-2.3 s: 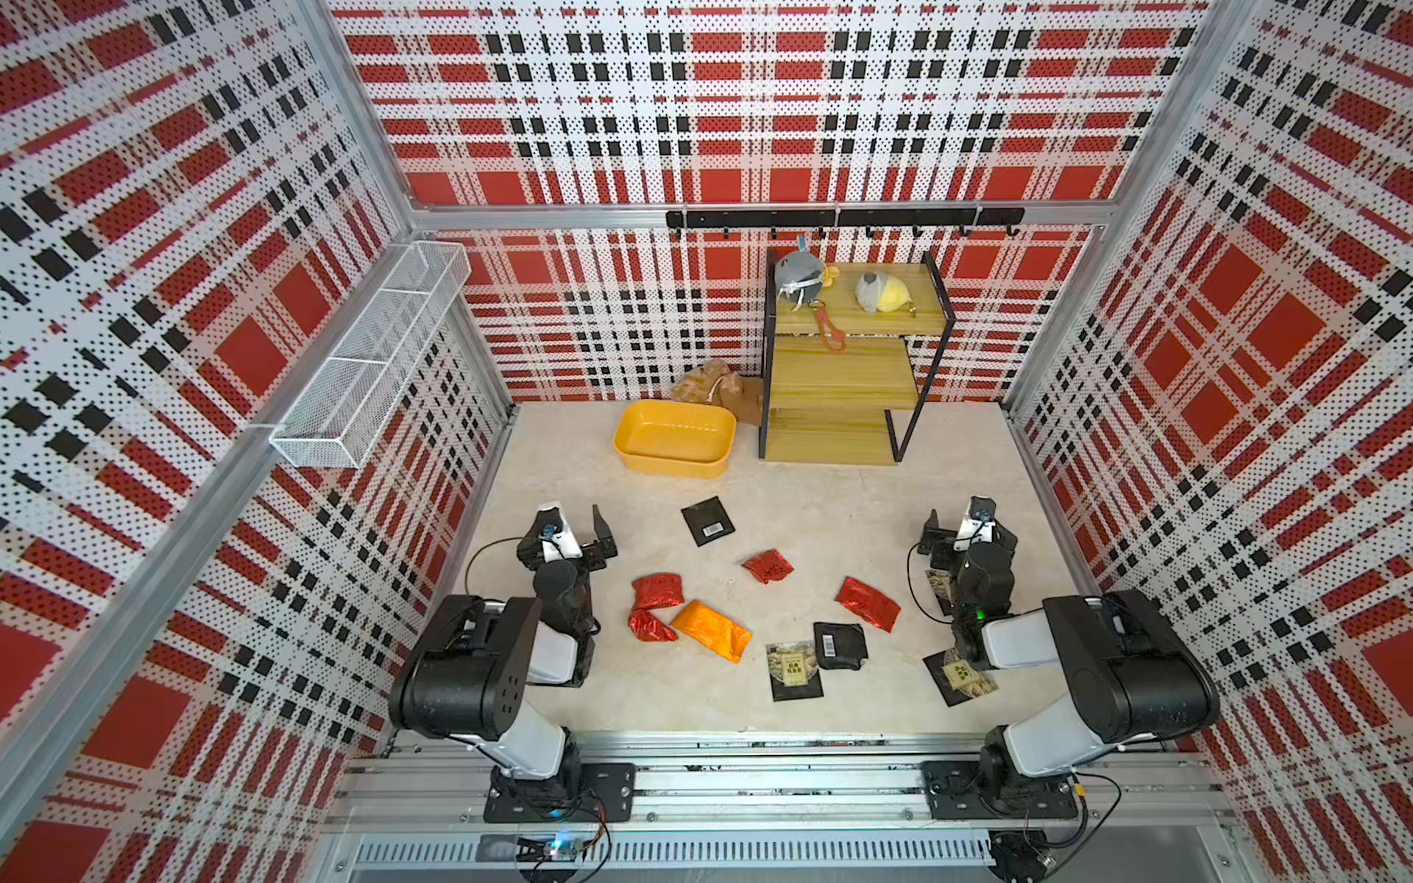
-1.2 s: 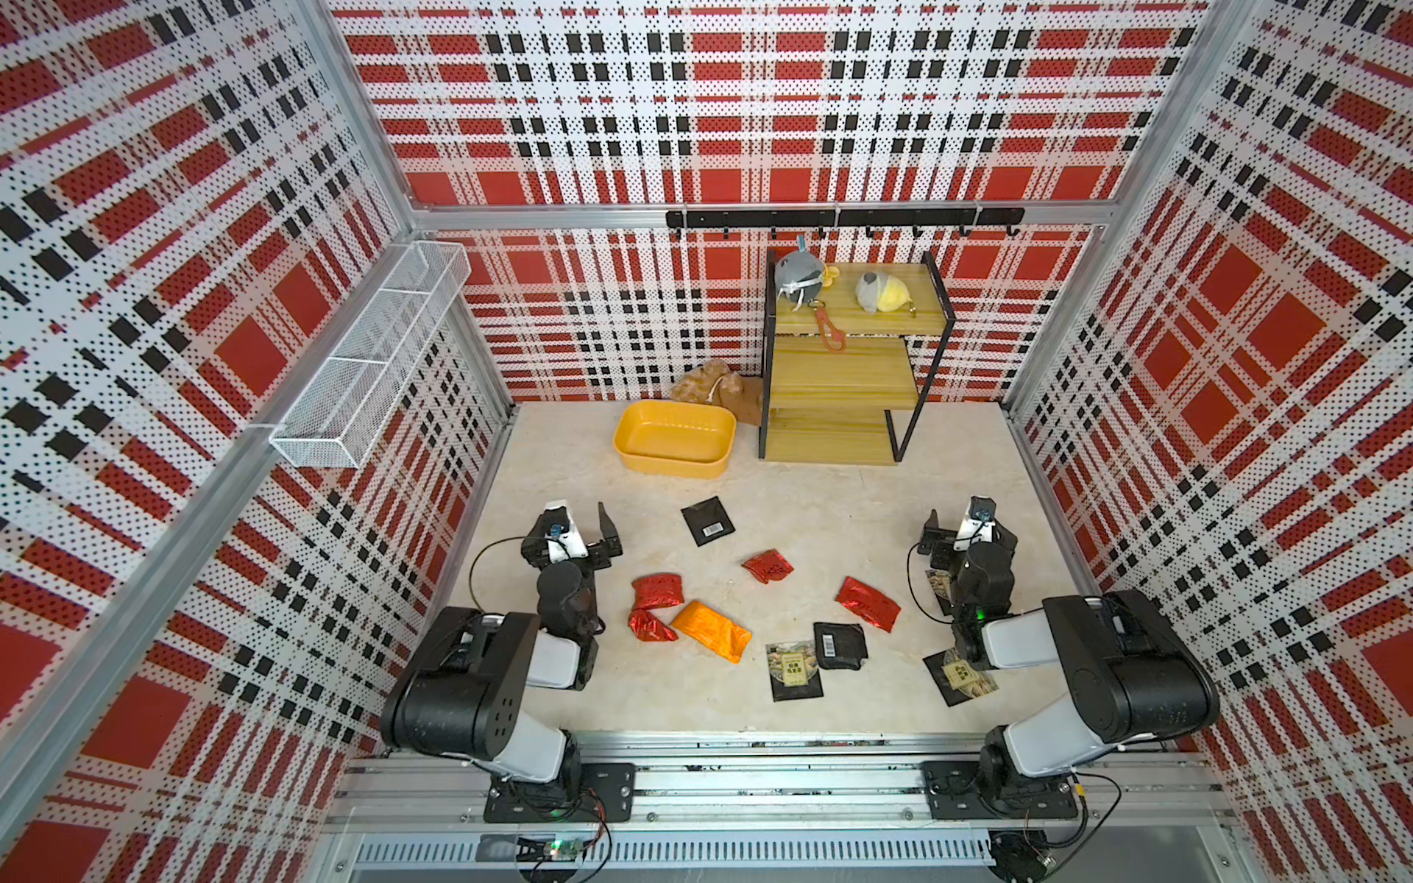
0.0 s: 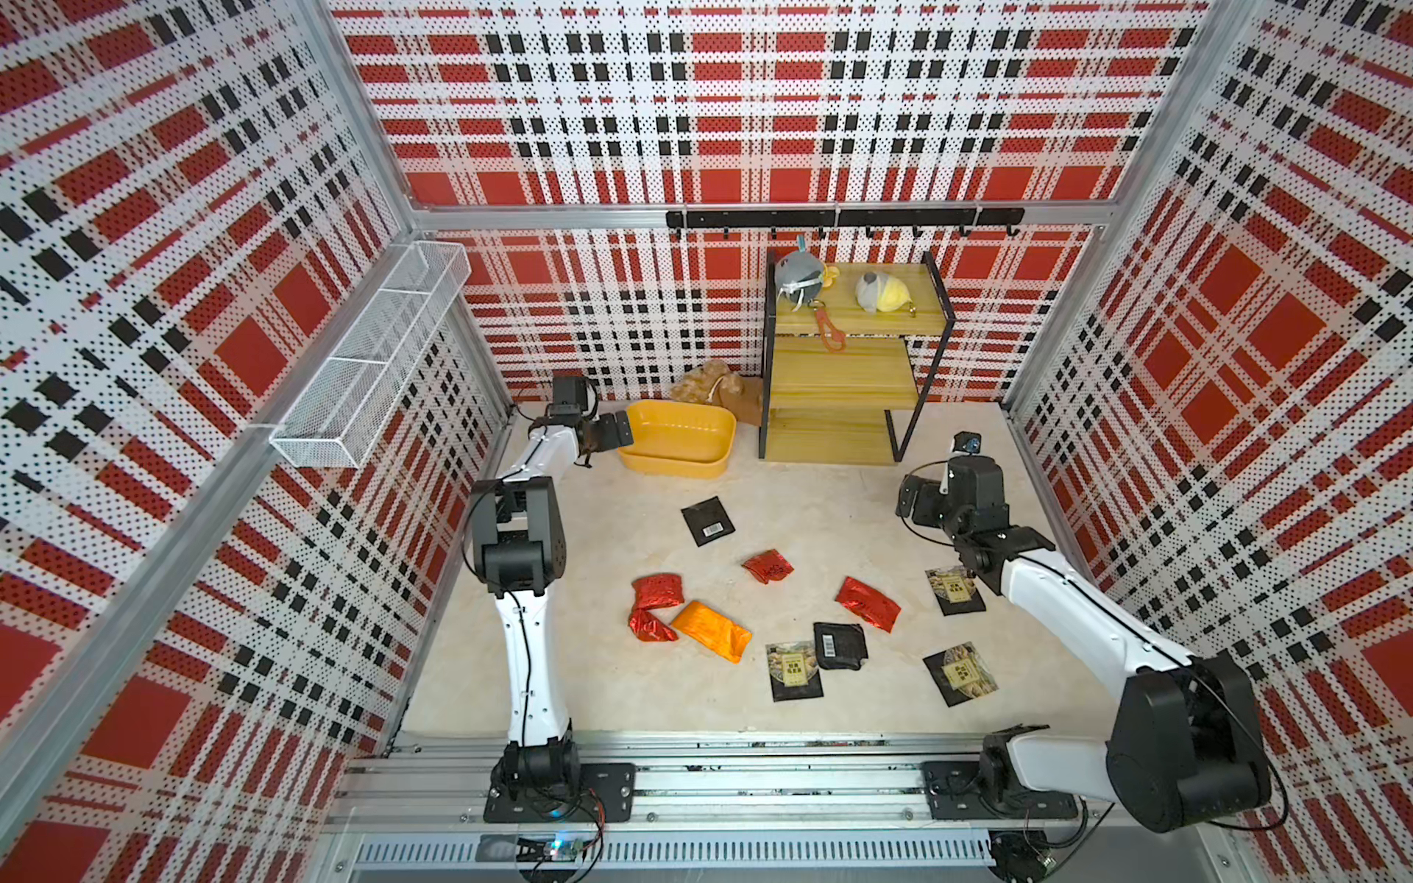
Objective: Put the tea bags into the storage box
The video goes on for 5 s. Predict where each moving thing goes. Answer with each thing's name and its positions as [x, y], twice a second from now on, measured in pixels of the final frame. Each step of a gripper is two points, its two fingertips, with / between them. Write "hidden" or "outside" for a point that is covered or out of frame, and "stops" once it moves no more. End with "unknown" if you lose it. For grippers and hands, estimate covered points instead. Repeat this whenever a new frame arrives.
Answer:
yellow storage box: [676, 437] [676, 437] [676, 443] [687, 448] [742, 473] [811, 509] [832, 505] stops
robot's left gripper: [590, 441]/[631, 430] [614, 441]/[630, 437] [621, 447]/[626, 445] [604, 432]/[610, 431] [666, 488]/[672, 487] [760, 510]/[766, 509] [764, 499]/[770, 498] [758, 501]/[764, 500] [743, 496]/[786, 489] [725, 516]/[779, 512] [724, 568]/[776, 567]
robot's right gripper: [904, 483]/[960, 493] [905, 489]/[961, 500] [904, 494]/[959, 504] [901, 500]/[957, 512] [899, 507]/[952, 524] [903, 510]/[956, 530] [906, 510]/[960, 530] [905, 511]/[959, 531] [905, 512]/[959, 531] [905, 523]/[959, 542] [903, 527]/[957, 546]

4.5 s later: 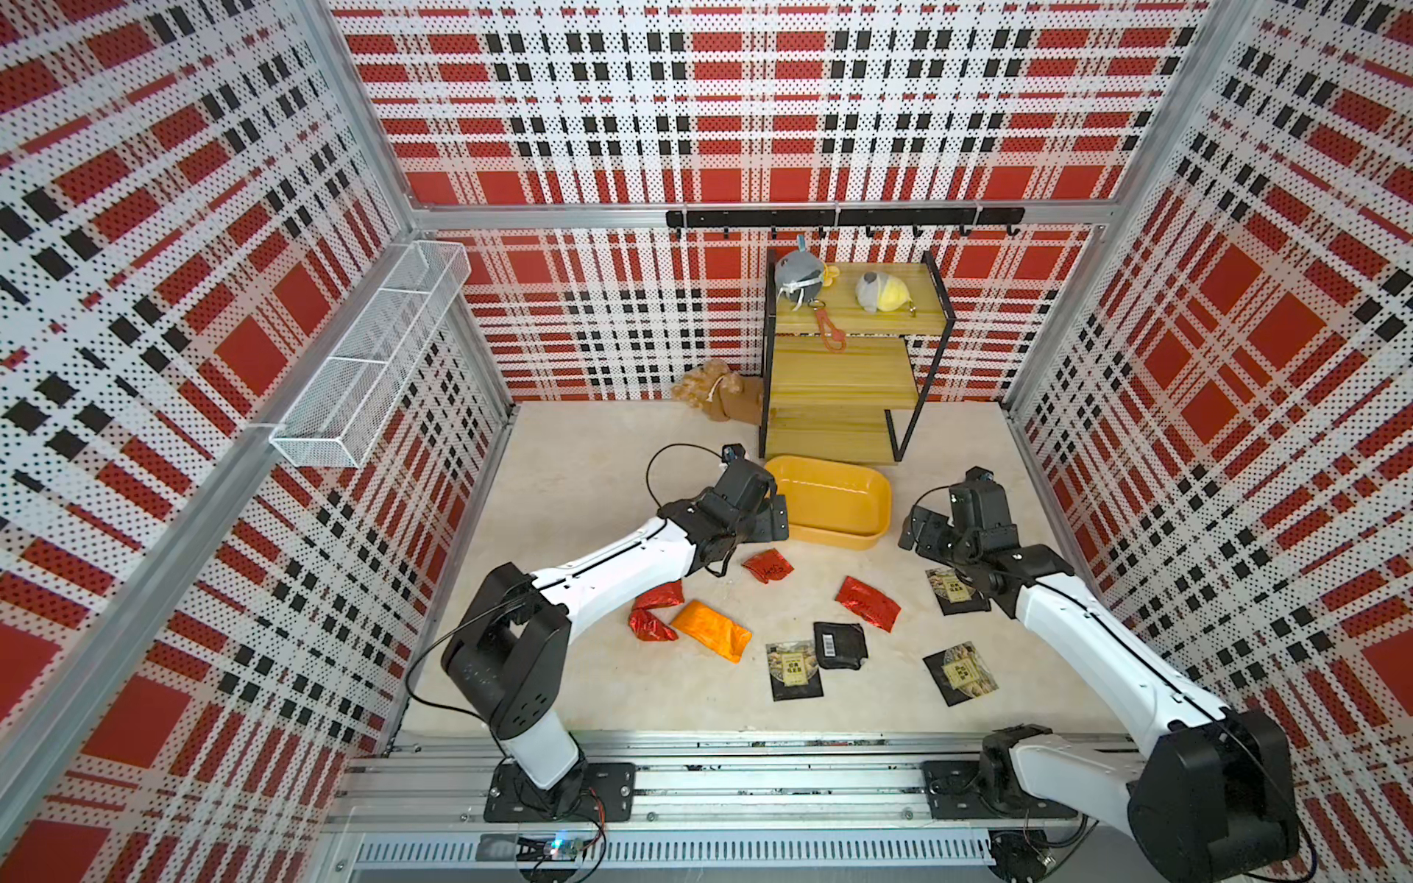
small red tea bag: [768, 565] [768, 565] [768, 565] [771, 561] [774, 558] [775, 561] [775, 565] [771, 567] [798, 513] stops
robot's left gripper: [725, 516]/[779, 512] [724, 568]/[776, 567] [741, 573]/[785, 572] [753, 574]/[774, 573] [754, 574]/[778, 573] [747, 562]/[786, 559] [762, 553]/[787, 550] [757, 558]/[777, 555] [782, 495]/[802, 492] [789, 501]/[810, 498] [779, 489]/[819, 482]
robot's right gripper: [905, 523]/[959, 542] [903, 527]/[957, 546] [904, 527]/[958, 546] [904, 527]/[958, 546] [905, 530]/[959, 549] [905, 530]/[959, 548] [905, 530]/[960, 548] [905, 535]/[960, 553] [891, 554]/[946, 568] [861, 585]/[914, 585] [845, 595]/[898, 588]

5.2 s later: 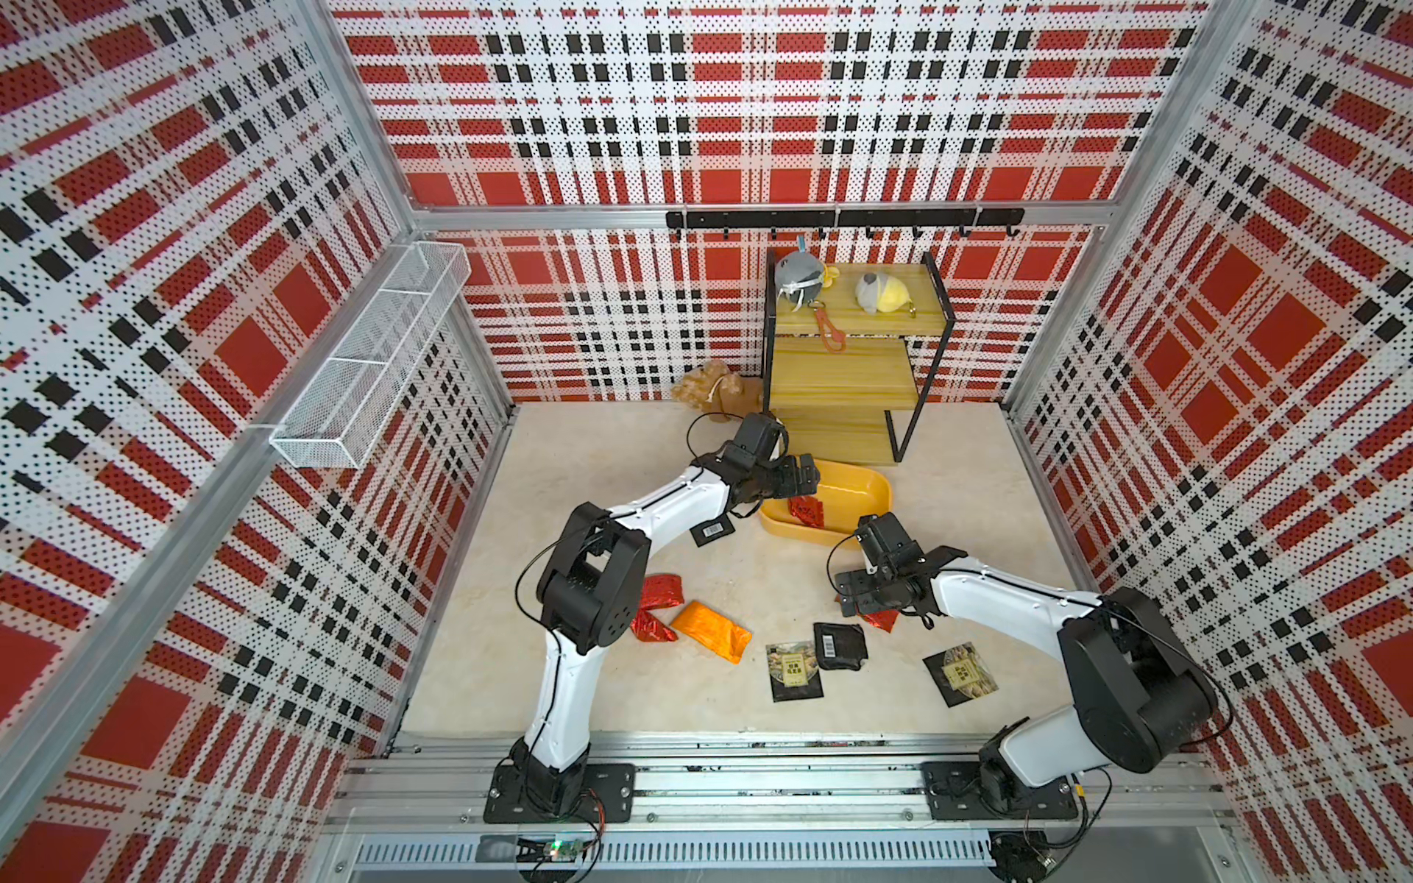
long red tea bag: [868, 603] [863, 604] [861, 605] [863, 603] [864, 603] [868, 604] [870, 601] [866, 563] [850, 506] [846, 502] [841, 512]
robot's left gripper: [773, 483]/[819, 475] [715, 477]/[762, 465] [685, 504]/[733, 491] [678, 515]/[726, 501] [669, 525]/[717, 511] [639, 543]/[689, 528] [615, 571]/[667, 554] [612, 581]/[664, 562] [605, 585]/[656, 561] [615, 631]/[663, 600] [613, 645]/[661, 611]
robot's right gripper: [841, 596]/[893, 587] [836, 600]/[887, 589] [834, 598]/[885, 586] [837, 612]/[888, 596] [841, 609]/[891, 592] [837, 608]/[878, 594] [845, 605]/[875, 596] [842, 562]/[874, 553] [827, 497]/[858, 488] [823, 496]/[857, 486] [818, 487]/[858, 476]

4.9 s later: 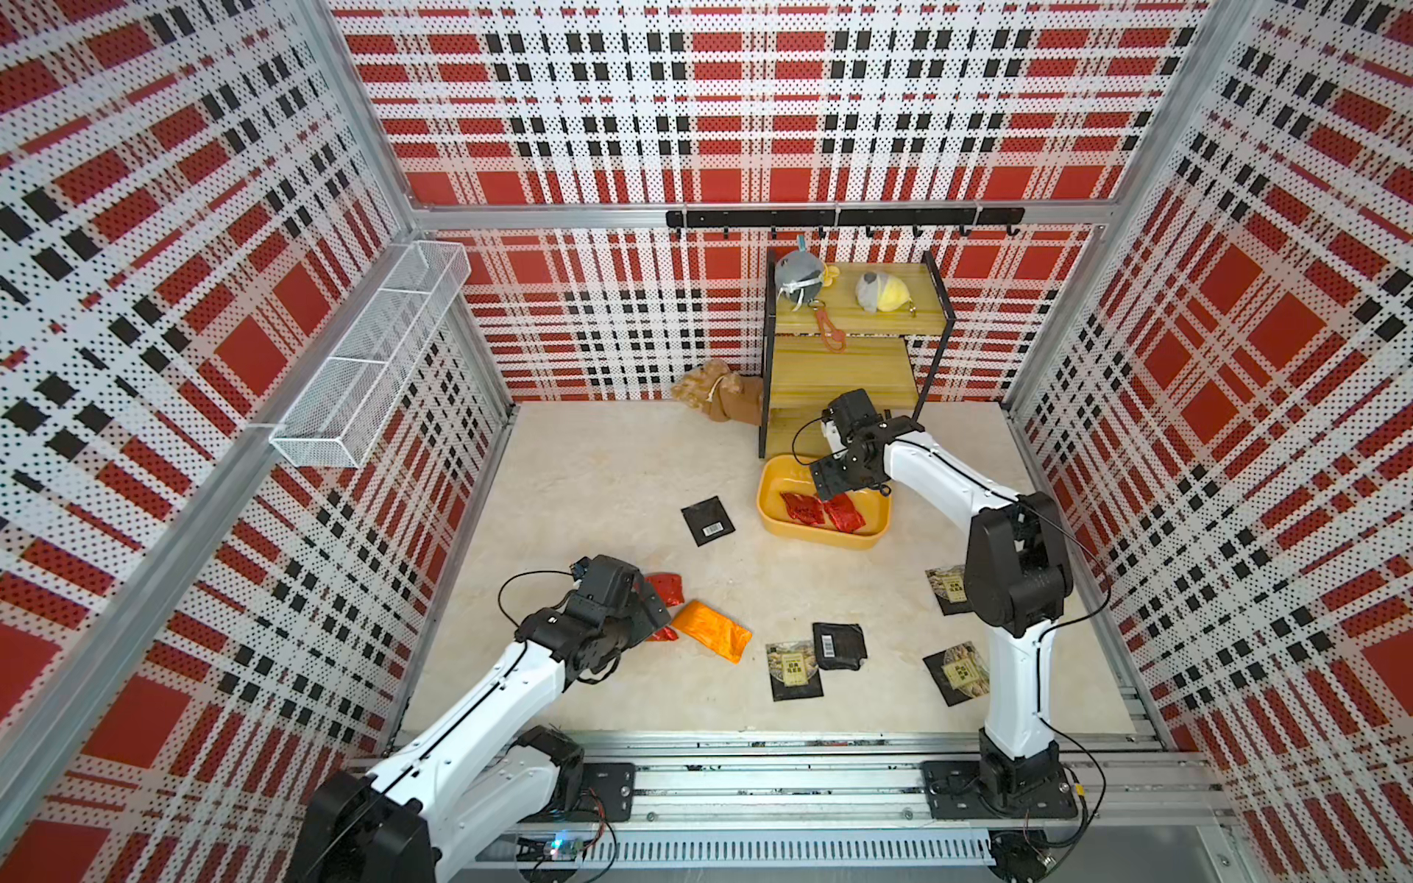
crumpled red tea bag: [651, 625] [652, 625] [654, 625] [657, 619] [676, 578] [733, 512] [783, 489] stops
robot's left gripper: [614, 643]/[662, 609] [620, 645]/[662, 619] [636, 640]/[665, 622] [642, 636]/[663, 624] [657, 593]/[678, 580] [724, 500]/[744, 491] [772, 481]/[794, 473] [782, 479]/[826, 467] [905, 508]/[927, 509] [931, 551]/[934, 551] [944, 564]/[947, 564]
robot's right gripper: [818, 487]/[858, 476] [823, 488]/[863, 477] [831, 500]/[872, 488] [837, 482]/[882, 471] [869, 484]/[925, 482] [916, 528]/[971, 550] [939, 546]/[989, 579] [961, 562]/[1000, 605] [971, 564]/[1005, 610] [975, 572]/[1003, 620] [970, 574]/[994, 621]

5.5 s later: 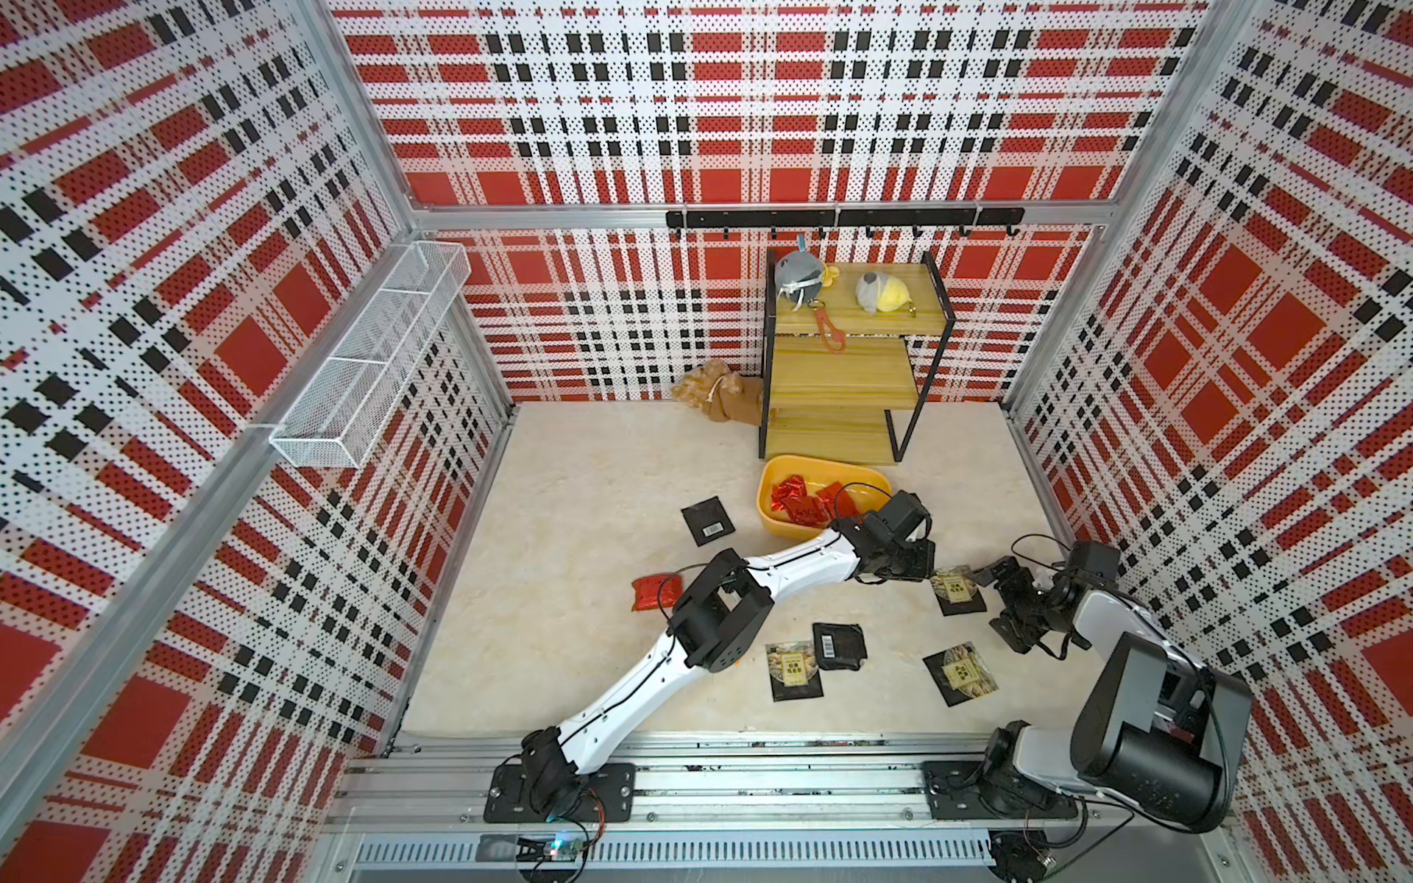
robot's right gripper: [969, 575]/[991, 622] [967, 566]/[987, 612] [963, 562]/[980, 601] [959, 568]/[971, 599] [986, 555]/[1016, 595] [972, 566]/[1001, 604] [968, 565]/[995, 603] [969, 561]/[994, 599] [982, 577]/[985, 580] stops

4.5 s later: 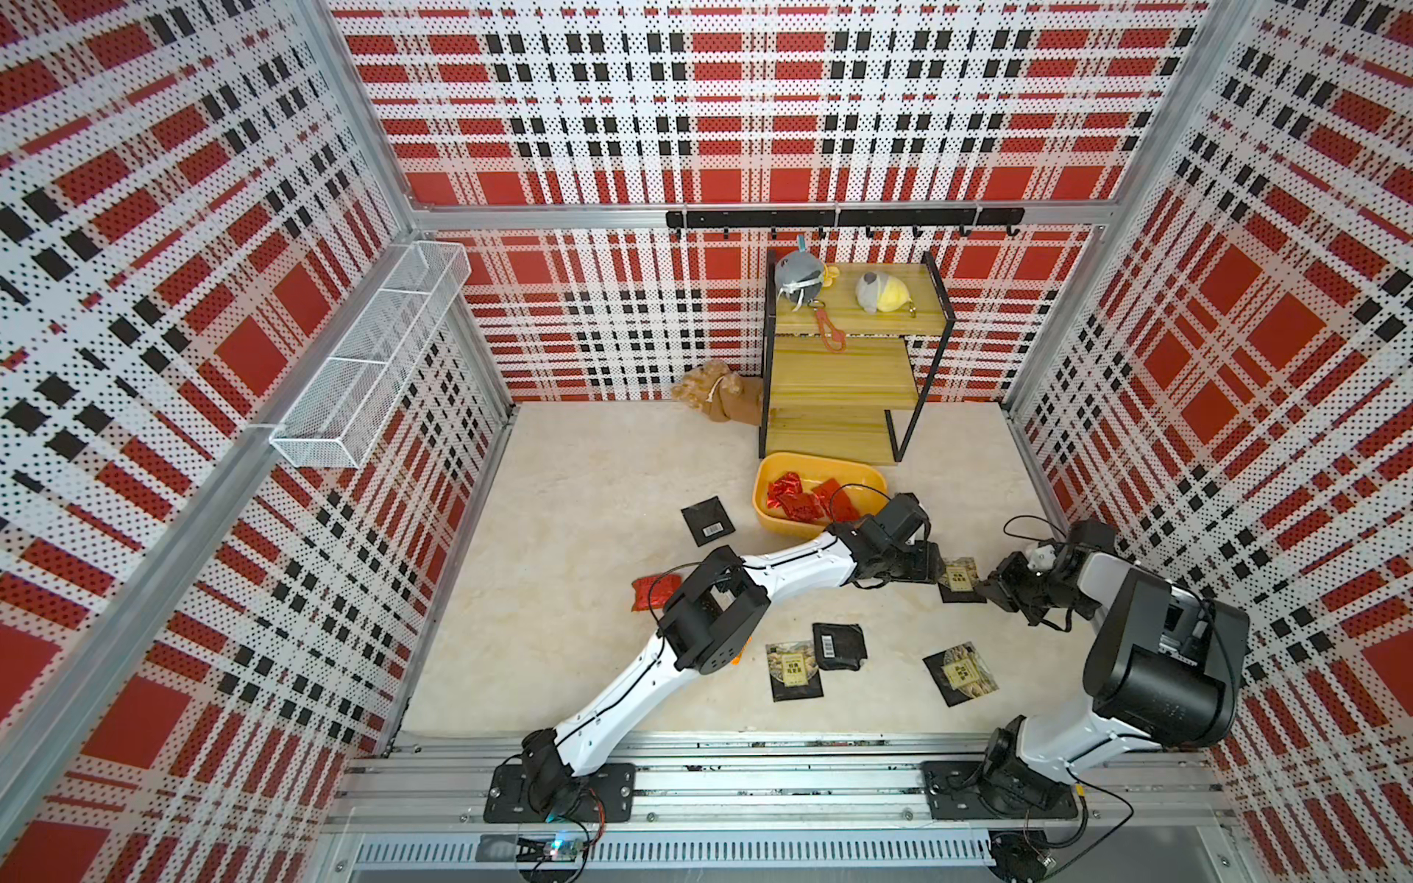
black and gold tea bag: [960, 581] [960, 574] [960, 574] [958, 572] [956, 564] [947, 524] [882, 484] [832, 493] [826, 510] stops
black and gold tea bag: [960, 673] [960, 673] [960, 673] [960, 673] [960, 673] [960, 673] [960, 673] [960, 673] [955, 667] [945, 658] [943, 650]
robot's left gripper: [919, 570]/[947, 570] [923, 571]/[952, 571] [936, 571]/[963, 571] [937, 575]/[962, 575] [948, 578]/[950, 578] [945, 564]/[948, 564] [878, 466]/[880, 466] [817, 482]/[851, 474] [809, 483]/[853, 473] [822, 486]/[867, 479] [842, 586]/[890, 587]
robot's right gripper: [978, 587]/[979, 588] [980, 587]/[981, 588] [980, 586]/[980, 587] [975, 584]/[975, 585] [974, 582]/[976, 586] [995, 521]/[1022, 556] [985, 546]/[1013, 585] [966, 601]/[997, 646] [944, 629]/[980, 679] [928, 621]/[962, 669] [927, 612]/[959, 659]

